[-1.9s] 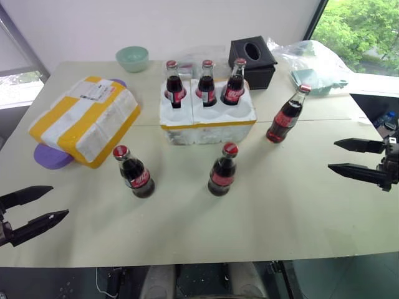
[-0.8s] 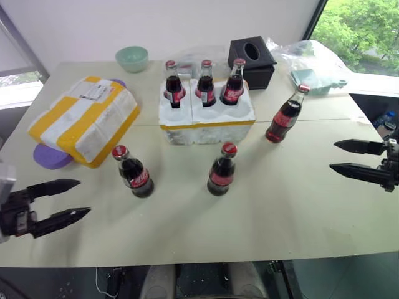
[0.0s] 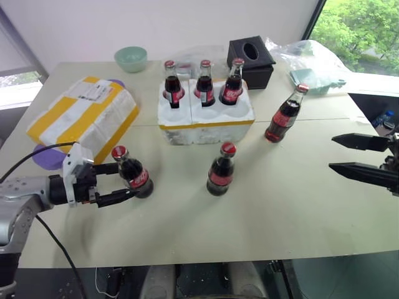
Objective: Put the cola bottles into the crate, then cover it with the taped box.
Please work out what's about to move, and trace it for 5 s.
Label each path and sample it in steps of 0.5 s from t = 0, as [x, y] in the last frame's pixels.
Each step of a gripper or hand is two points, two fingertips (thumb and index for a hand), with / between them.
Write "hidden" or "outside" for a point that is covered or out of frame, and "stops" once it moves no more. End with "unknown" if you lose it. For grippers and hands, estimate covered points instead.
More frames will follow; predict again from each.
glass cola bottle: [135, 173] [135, 173] [135, 170] [154, 129] [207, 88] [214, 80] [218, 85] [219, 92] [217, 91] [212, 87] [209, 85]
left gripper: [132, 166]/[140, 191] [140, 167]/[150, 190] [141, 167]/[152, 185] [158, 129]/[171, 151] [210, 93]/[220, 110] [219, 85]/[226, 99] [221, 90]/[227, 103] [221, 98]/[226, 112] [218, 100]/[223, 114] [215, 93]/[220, 107] [214, 87]/[220, 102]
right gripper: [331, 139]/[329, 165] [324, 138]/[323, 165] [315, 144]/[316, 174] [309, 142]/[311, 177] [307, 129]/[300, 161] [310, 128]/[298, 158] [313, 125]/[297, 153] [312, 122]/[296, 149] [310, 123]/[293, 149] [307, 124]/[290, 150] [304, 125]/[287, 151]

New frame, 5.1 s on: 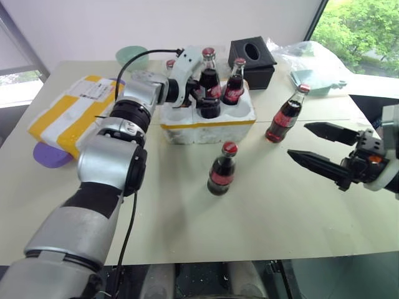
glass cola bottle: [209, 85] [209, 85] [207, 86] [209, 97] [210, 104] [208, 108] stops
left gripper: [214, 87]/[220, 102] [214, 83]/[220, 95] [212, 83]/[218, 95] [214, 97]/[219, 111] [214, 97]/[219, 115] [201, 101]/[206, 124] [178, 121]/[180, 148] [160, 138]/[160, 168] [158, 132]/[160, 162] [177, 140]/[177, 169] [199, 150]/[198, 177]
right gripper: [304, 125]/[287, 151] [302, 128]/[286, 153] [302, 126]/[284, 151] [299, 129]/[282, 152] [299, 131]/[281, 153] [288, 135]/[272, 159] [263, 151]/[252, 178] [240, 163]/[231, 189] [243, 159]/[232, 183] [251, 160]/[240, 185] [263, 161]/[253, 189]

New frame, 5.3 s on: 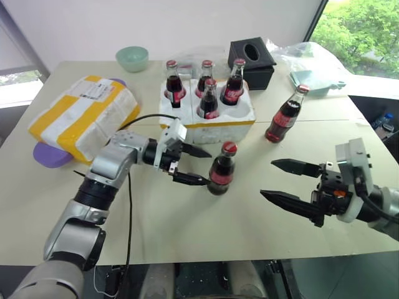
glass cola bottle: [223, 170] [223, 170] [225, 173] [225, 172] [221, 157] [211, 116] [190, 96] [173, 82] [174, 95] [173, 108] [174, 108]
left gripper: [212, 156]/[211, 183] [212, 151]/[207, 175] [222, 157]/[213, 182] [228, 161]/[220, 185] [222, 149]/[221, 170] [211, 113]/[216, 130] [191, 94]/[197, 109] [176, 81]/[183, 95] [177, 88]/[184, 106] [166, 89]/[173, 109] [154, 91]/[156, 114]
right gripper: [271, 163]/[260, 191] [273, 163]/[261, 191] [274, 162]/[261, 189] [275, 160]/[261, 187] [274, 159]/[261, 185] [273, 156]/[259, 182] [273, 153]/[259, 177] [273, 151]/[258, 174] [274, 150]/[259, 172] [286, 142]/[268, 160] [306, 129]/[284, 139]

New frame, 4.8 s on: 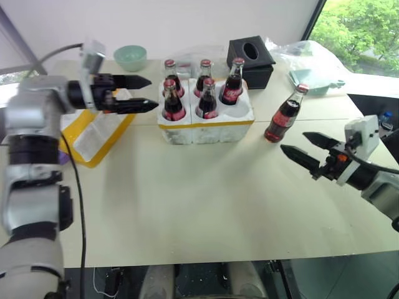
glass cola bottle: [287, 115] [287, 115] [287, 115] [287, 115] [284, 101] [265, 63] [240, 91] [234, 102] stops
left gripper: [152, 83]/[159, 105] [163, 99]/[166, 123] [176, 110]/[179, 136] [175, 110]/[180, 136] [176, 107]/[181, 132] [177, 107]/[182, 131] [172, 106]/[178, 131] [153, 104]/[164, 130] [104, 121]/[120, 149] [47, 153]/[67, 184] [50, 150]/[67, 175]
right gripper: [302, 133]/[280, 145] [304, 125]/[281, 132] [298, 118]/[277, 122] [288, 109]/[270, 115] [282, 97]/[268, 104] [261, 62]/[246, 70] [242, 91]/[227, 100] [249, 91]/[231, 104] [265, 99]/[248, 115] [270, 112]/[255, 130] [272, 116]/[259, 137]

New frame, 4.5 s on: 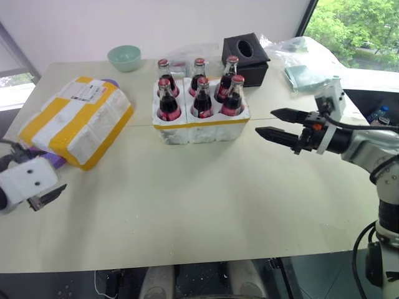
white foam box with yellow tape: [85, 121] [84, 120] [83, 118] [81, 114] [86, 85] [139, 15] [211, 47] [214, 40] [215, 36] [212, 40] [214, 45]
left gripper: [47, 153]/[67, 184] [50, 150]/[67, 175] [54, 147]/[67, 166] [54, 140]/[65, 154] [50, 103]/[59, 114] [84, 30]/[91, 41] [145, 45]/[147, 56] [143, 37]/[146, 49] [140, 30]/[143, 43] [141, 36]/[143, 48] [147, 44]/[148, 56]
right gripper: [270, 112]/[255, 130] [272, 116]/[259, 137] [274, 120]/[263, 144] [275, 124]/[266, 150] [276, 129]/[267, 153] [283, 132]/[271, 155] [289, 135]/[275, 158] [289, 134]/[274, 157] stops

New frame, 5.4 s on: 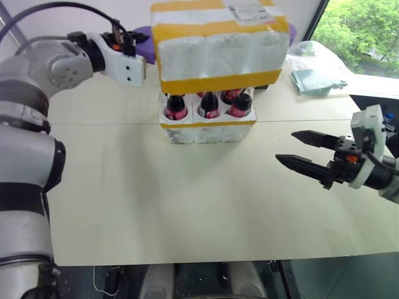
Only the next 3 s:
white foam box with yellow tape: [219, 44] [212, 52] [213, 59] [211, 62] [208, 75] [208, 84] [206, 85]
left gripper: [150, 37]/[150, 50] [144, 33]/[143, 46] [146, 42]/[146, 55] [147, 47]/[147, 62] [142, 45]/[141, 77] [124, 60]/[126, 95] [110, 93]/[117, 115]
right gripper: [291, 134]/[276, 156] [291, 131]/[275, 153] [291, 133]/[275, 154] [291, 133]/[275, 154] [290, 132]/[274, 153] [284, 130]/[269, 151] [288, 132]/[272, 152]
human hand: outside outside outside [360, 109]/[364, 115] [366, 112]/[367, 118] [376, 120]/[372, 128] [378, 123]/[373, 131]

